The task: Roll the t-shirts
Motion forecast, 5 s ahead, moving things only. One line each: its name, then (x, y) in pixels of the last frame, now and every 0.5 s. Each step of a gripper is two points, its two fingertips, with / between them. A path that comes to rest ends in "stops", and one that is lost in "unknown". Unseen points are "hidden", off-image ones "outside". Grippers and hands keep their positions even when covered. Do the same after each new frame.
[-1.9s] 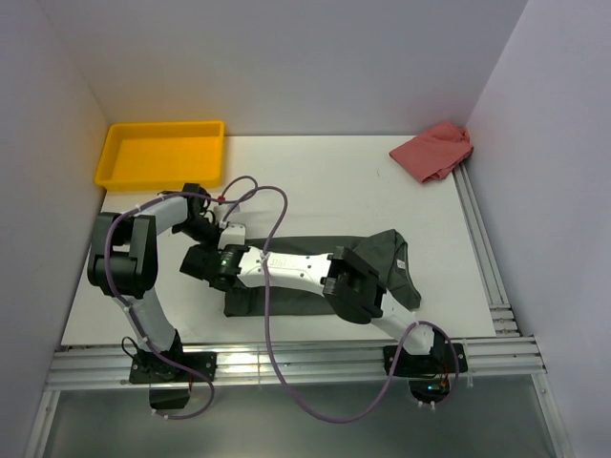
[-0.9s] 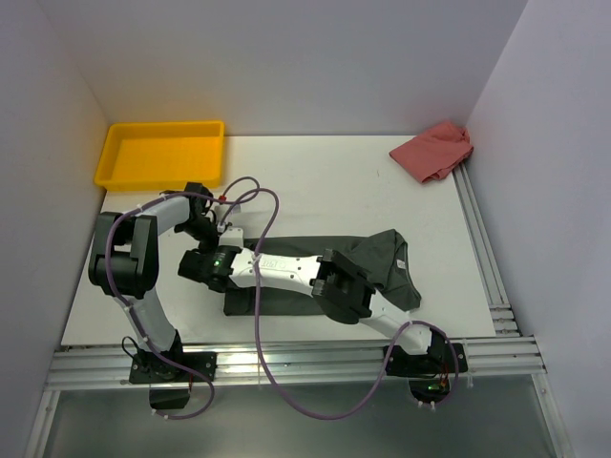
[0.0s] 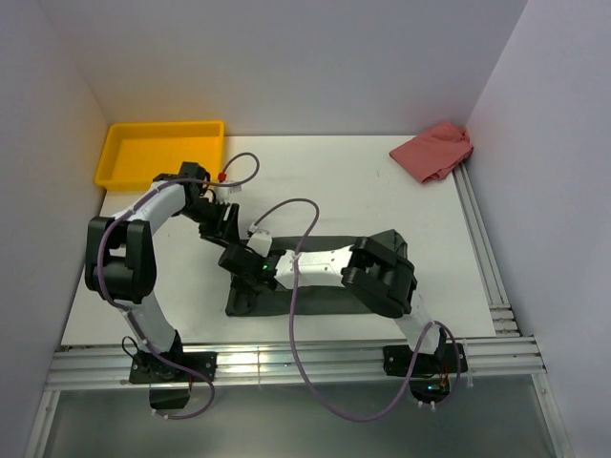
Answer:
robot's left gripper: (229, 246)/(241, 247) (226, 247)/(237, 248) (226, 255)/(238, 255) (233, 258)/(235, 258) (230, 257)/(230, 257) (229, 258)/(229, 258) (229, 258)/(229, 258) (229, 258)/(229, 258) (228, 255)/(228, 255) (226, 246)/(234, 247) (221, 240)/(229, 240)
robot's right gripper: (238, 284)/(238, 284) (238, 285)/(238, 285) (234, 285)/(234, 285) (234, 286)/(234, 286) (229, 276)/(238, 280) (219, 287)/(231, 289) (223, 305)/(237, 305) (230, 307)/(234, 307) (233, 305)/(233, 305) stops

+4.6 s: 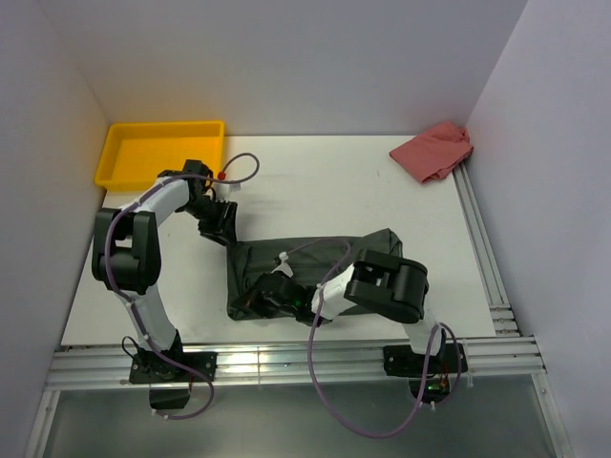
robot's left gripper: (227, 244)/(236, 245) (220, 246)/(226, 246) (225, 261)/(225, 261) (227, 262)/(228, 262) (232, 259)/(233, 259) (233, 258)/(235, 258) (231, 256)/(238, 257) (228, 258)/(237, 257) (226, 264)/(233, 263) (228, 257)/(236, 255) (225, 242)/(239, 242)

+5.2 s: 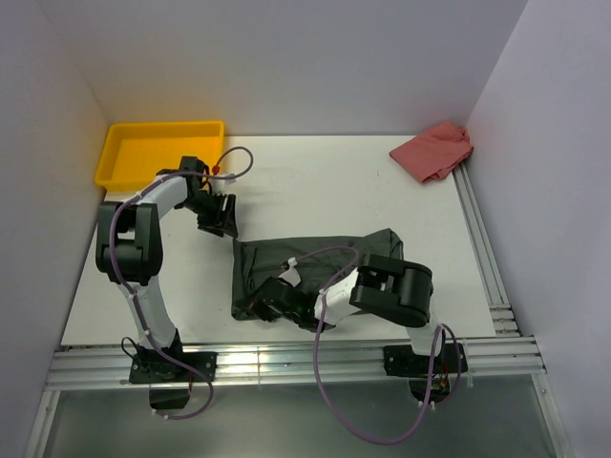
robot's left gripper: (224, 235)/(237, 235) (220, 232)/(233, 232) (226, 272)/(235, 270) (236, 273)/(243, 270) (242, 266)/(242, 266) (239, 262)/(239, 262) (243, 256)/(243, 256) (245, 259)/(245, 259) (245, 261)/(245, 261) (245, 261)/(245, 261) (241, 256)/(247, 256)
robot's right gripper: (239, 304)/(239, 304) (241, 304)/(241, 304) (240, 303)/(240, 303) (241, 304)/(241, 304) (235, 299)/(239, 302) (235, 290)/(246, 294) (228, 280)/(239, 282) (226, 268)/(237, 269) (233, 273)/(244, 274) (239, 275)/(244, 275) (245, 278)/(245, 278)

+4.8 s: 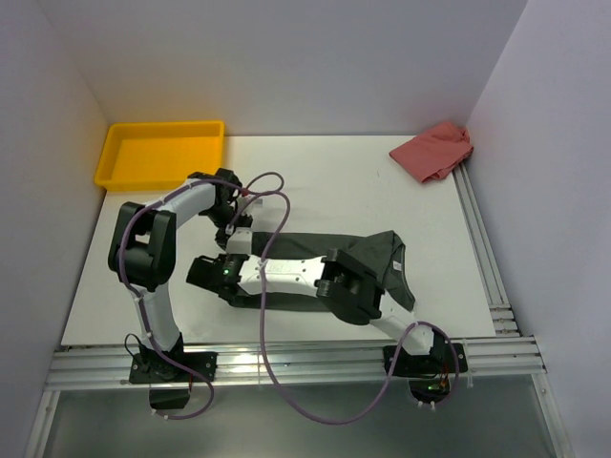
robot's left gripper: (243, 260)/(245, 261) (240, 248)/(251, 249) (231, 253)/(241, 253) (238, 267)/(247, 265) (247, 268)/(248, 267) (247, 267)/(248, 267) (246, 267)/(248, 267) (246, 267)/(248, 267) (245, 267)/(248, 267) (238, 254)/(250, 253) (234, 256)/(245, 255)
robot's right gripper: (242, 276)/(242, 276) (244, 280)/(244, 280) (240, 274)/(240, 274) (240, 276)/(240, 276) (246, 273)/(251, 278) (239, 270)/(246, 273) (240, 279)/(248, 281) (237, 285)/(248, 286) (241, 290)/(249, 291) (248, 291)/(248, 291) (249, 292)/(250, 292)

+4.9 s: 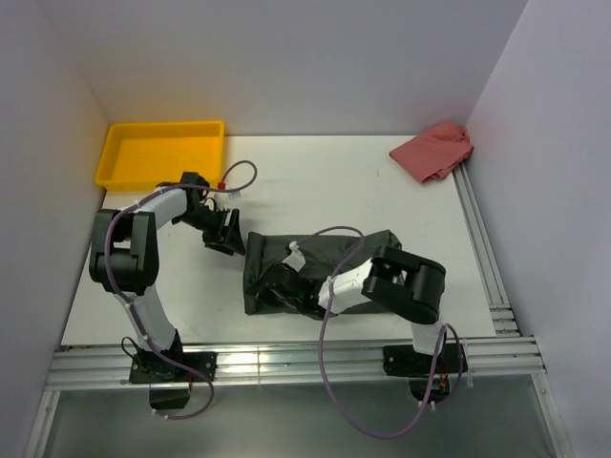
robot's left gripper: (234, 253)/(245, 252) (245, 258)/(254, 257) (253, 261)/(253, 261) (252, 261)/(252, 261) (251, 262)/(252, 262) (252, 263)/(252, 262) (252, 263)/(252, 263) (251, 263)/(252, 263) (243, 241)/(254, 241) (238, 255)/(248, 255) (245, 260)/(246, 260)
robot's right gripper: (249, 291)/(249, 292) (248, 295)/(249, 295) (239, 288)/(246, 294) (248, 307)/(251, 308) (249, 309)/(263, 312) (237, 280)/(251, 282) (239, 273)/(253, 274) (249, 280)/(255, 280) (256, 282)/(258, 283) (240, 274)/(241, 275) (234, 276)/(241, 281)

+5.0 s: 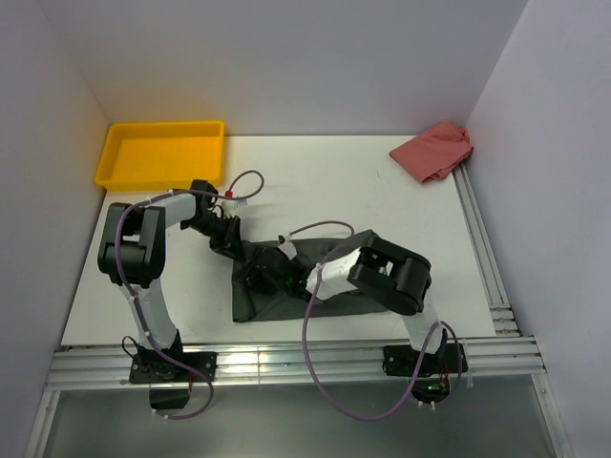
robot's left gripper: (245, 260)/(245, 260) (246, 260)/(247, 260) (246, 260)/(247, 260) (246, 260)/(247, 260) (246, 260)/(247, 260) (247, 260)/(247, 260) (247, 260)/(247, 260) (247, 260)/(248, 260) (247, 260)/(248, 260) (246, 259)/(250, 259) (241, 235)/(254, 235)
robot's right gripper: (235, 276)/(241, 281) (239, 285)/(253, 290) (241, 303)/(255, 305) (236, 304)/(250, 305) (231, 311)/(245, 311) (241, 311)/(241, 311) (234, 308)/(247, 310) (225, 286)/(240, 287) (234, 274)/(248, 275) (239, 281)/(252, 281) (244, 282)/(245, 282)

